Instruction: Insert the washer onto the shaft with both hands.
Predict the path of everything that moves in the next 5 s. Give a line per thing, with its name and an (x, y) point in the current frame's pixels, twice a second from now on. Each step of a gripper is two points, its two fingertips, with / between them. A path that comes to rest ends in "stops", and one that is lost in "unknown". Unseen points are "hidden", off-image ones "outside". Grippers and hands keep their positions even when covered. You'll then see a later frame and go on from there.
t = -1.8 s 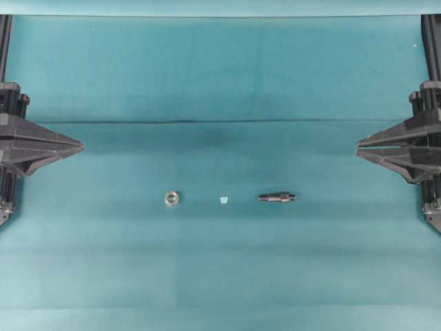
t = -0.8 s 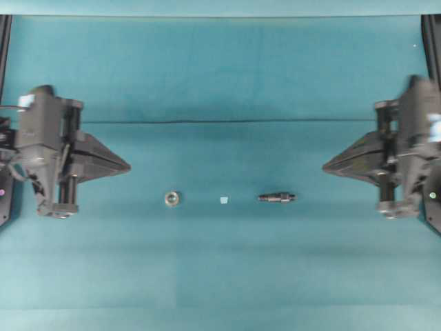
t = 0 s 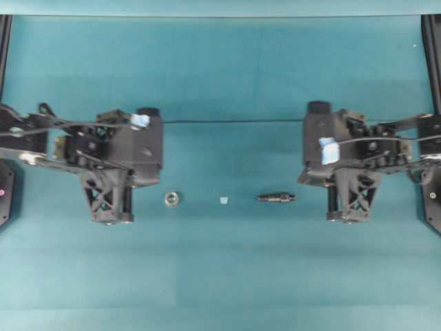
robot's left gripper: (158, 183)/(158, 184) (171, 189)/(171, 190) (171, 191)/(171, 192) (172, 174)/(170, 215) (174, 173)/(171, 218) (177, 179)/(175, 222) (177, 183)/(175, 224) stops
robot's right gripper: (303, 178)/(303, 178) (294, 182)/(294, 182) (290, 184)/(290, 183) (288, 208)/(285, 162) (286, 211)/(283, 162) (289, 214)/(285, 167) (283, 217)/(280, 172) (286, 219)/(283, 174) stops

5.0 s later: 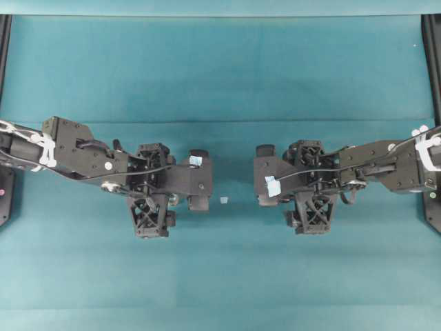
silver washer: (172, 199) (172, 199) (172, 199) (172, 199) (171, 198) (170, 197) (167, 194) (170, 190) (178, 188) (184, 186) (191, 185)
dark metal shaft: (277, 197) (277, 197) (277, 197) (277, 197) (277, 197) (275, 197) (269, 193) (265, 188) (263, 186) (263, 187) (259, 189)
robot's left gripper: (177, 186)/(176, 223) (178, 197)/(177, 215) (178, 198)/(177, 214) (178, 198)/(177, 214) (178, 198)/(177, 214) (176, 197)/(176, 213) (175, 190)/(174, 207) (178, 185)/(177, 203) (184, 182)/(183, 200) (185, 177)/(185, 195) (194, 178)/(195, 195)
robot's right gripper: (286, 217)/(283, 177) (284, 200)/(284, 194) (284, 200)/(284, 195) (284, 200)/(284, 195) (284, 200)/(284, 195) (283, 199)/(282, 195) (277, 192)/(277, 188) (275, 190)/(275, 185) (270, 187)/(270, 183) (273, 188)/(273, 183) (269, 192)/(269, 188)

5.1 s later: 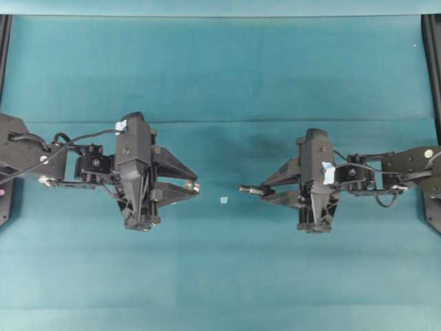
silver washer: (192, 185) (198, 185) (204, 184) (214, 185) (218, 186) (222, 187) (226, 188) (231, 188) stops
dark metal shaft: (257, 190) (252, 191) (245, 191) (240, 191) (238, 190) (237, 190) (237, 190) (236, 189) stops
robot's left gripper: (195, 179)/(196, 196) (202, 178)/(203, 195) (205, 177)/(206, 194) (218, 179)/(219, 195) (220, 180)/(221, 197) (225, 181)/(226, 197) (229, 181)/(230, 198) (236, 182)/(237, 198) (235, 187)/(236, 203) stops
robot's right gripper: (266, 193)/(266, 188) (261, 194)/(261, 190) (252, 194)/(252, 189) (249, 193)/(249, 189) (247, 192)/(247, 187) (246, 192)/(246, 188) (246, 192)/(246, 187) (245, 192)/(245, 188) (241, 191)/(241, 187) stops

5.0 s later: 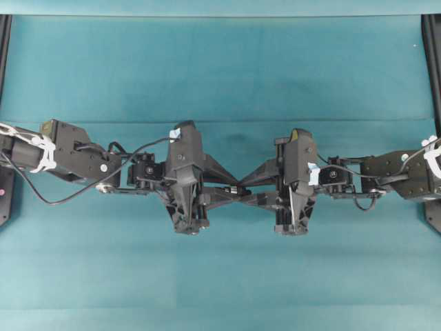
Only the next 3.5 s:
robot's left gripper: (238, 187)/(239, 203) (238, 178)/(241, 213) (238, 180)/(240, 215) (234, 177)/(236, 212) (221, 176)/(223, 212) (200, 171)/(201, 208) (194, 171)/(195, 208) (192, 171)/(193, 208)

